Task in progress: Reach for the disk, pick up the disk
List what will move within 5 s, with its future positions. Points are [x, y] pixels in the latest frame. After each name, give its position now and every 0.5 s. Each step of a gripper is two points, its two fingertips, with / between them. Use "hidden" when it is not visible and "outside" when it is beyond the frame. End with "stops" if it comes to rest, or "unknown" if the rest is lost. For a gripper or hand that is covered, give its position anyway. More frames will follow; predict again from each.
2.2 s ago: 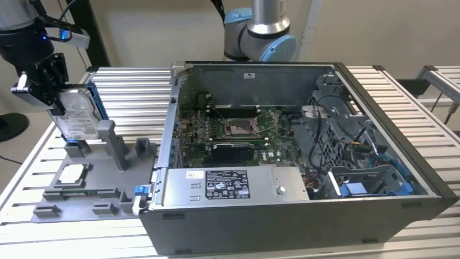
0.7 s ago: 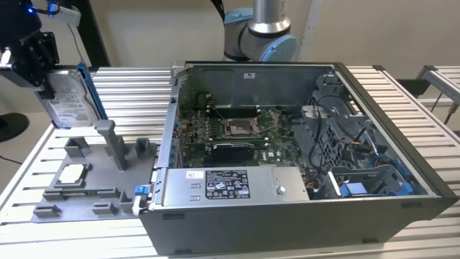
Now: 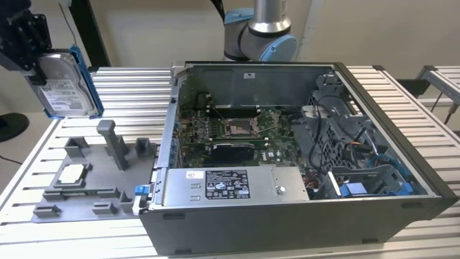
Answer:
hard disk in blue caddy: [63, 85] [58, 74] [53, 65] [49, 57] [46, 49] [42, 42] [41, 39] [43, 38] [45, 38] [51, 38] [56, 38]
black robot gripper: [39, 83]/[43, 77] [32, 72]/[36, 66] [25, 62]/[30, 56] [20, 52]/[25, 47] [15, 43]/[20, 38] [9, 34]/[15, 29] [9, 30]/[14, 25] [11, 30]/[17, 25] [14, 30]/[19, 25] [20, 30]/[26, 25] [26, 31]/[32, 26]

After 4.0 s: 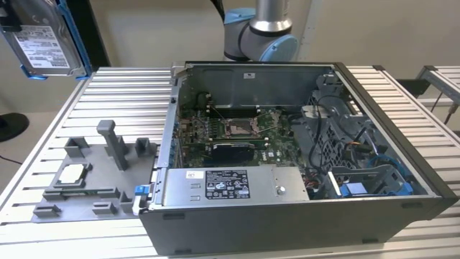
hard disk in blue caddy: [45, 38] [51, 38] [56, 38] [62, 38] [67, 38] [74, 38] [80, 38] [87, 38] [95, 38] [103, 38] [110, 38]
black robot gripper: [14, 30]/[19, 25] [20, 30]/[26, 25] [26, 31]/[32, 26] [33, 31]/[38, 26] [39, 31]/[44, 26] [47, 31]/[52, 26] [55, 31]/[60, 26] [62, 32]/[67, 27] [71, 32]/[75, 27] [80, 32]/[84, 27] [88, 32]/[92, 27]

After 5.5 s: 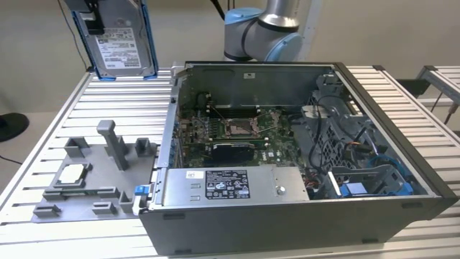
hard disk in blue caddy: [117, 38] [125, 38] [132, 38] [139, 38] [148, 38] [156, 38] [163, 38] [171, 38] [178, 38] [185, 38] [193, 38]
black robot gripper: [96, 32]/[100, 27] [105, 32]/[108, 27] [113, 33]/[116, 28] [121, 33]/[124, 28] [130, 33]/[132, 28] [138, 33]/[141, 28] [147, 33]/[149, 28] [155, 33]/[157, 28] [162, 33]/[164, 28] [169, 33]/[171, 28] [177, 33]/[178, 28]

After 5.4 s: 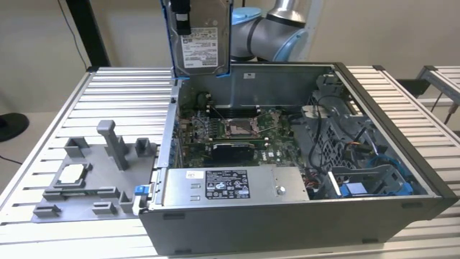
hard disk in blue caddy: [200, 38] [207, 38] [214, 37] [221, 37] [229, 37] [235, 37] [241, 37] [247, 37] [254, 37] [261, 37] [268, 37]
black robot gripper: [184, 33]/[185, 28] [192, 33]/[193, 28] [199, 33]/[200, 28] [206, 33]/[207, 28] [213, 33]/[214, 28] [220, 33]/[220, 28] [226, 33]/[226, 28] [233, 33]/[233, 28] [240, 33]/[239, 28] [247, 33]/[246, 28] [254, 33]/[253, 28]

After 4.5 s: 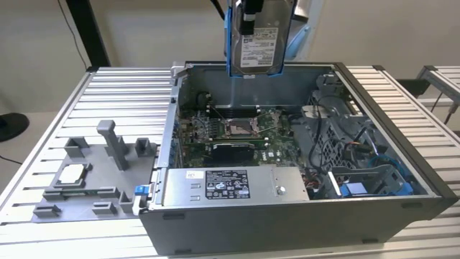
hard disk in blue caddy: [261, 37] [268, 37] [274, 37] [280, 37] [286, 37] [291, 37] [296, 37] [303, 37] [311, 37] [317, 37] [323, 37]
black robot gripper: [247, 33]/[246, 28] [254, 33]/[253, 28] [261, 33]/[260, 28] [266, 33]/[265, 28] [272, 33]/[271, 28] [278, 33]/[276, 28] [283, 33]/[282, 28] [291, 33]/[289, 28] [299, 34]/[297, 29] [306, 34]/[304, 29] [312, 34]/[310, 29]

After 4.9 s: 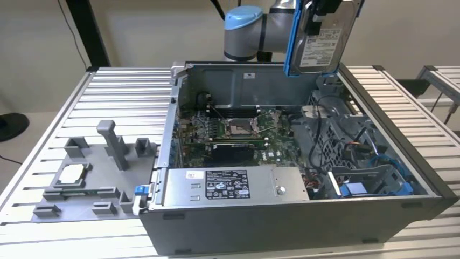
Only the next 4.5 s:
hard disk in blue caddy: [323, 37] [324, 37] [326, 37] [327, 38] [329, 38] [331, 39] [332, 40] [334, 42] [337, 43] [340, 45]
black robot gripper: [312, 34]/[310, 29] [313, 34]/[311, 29] [315, 34]/[313, 29] [316, 35]/[314, 30] [318, 36]/[316, 31] [320, 37]/[318, 32] [321, 39]/[319, 34] [323, 40]/[321, 35] [326, 42]/[323, 37] [329, 44]/[326, 39]

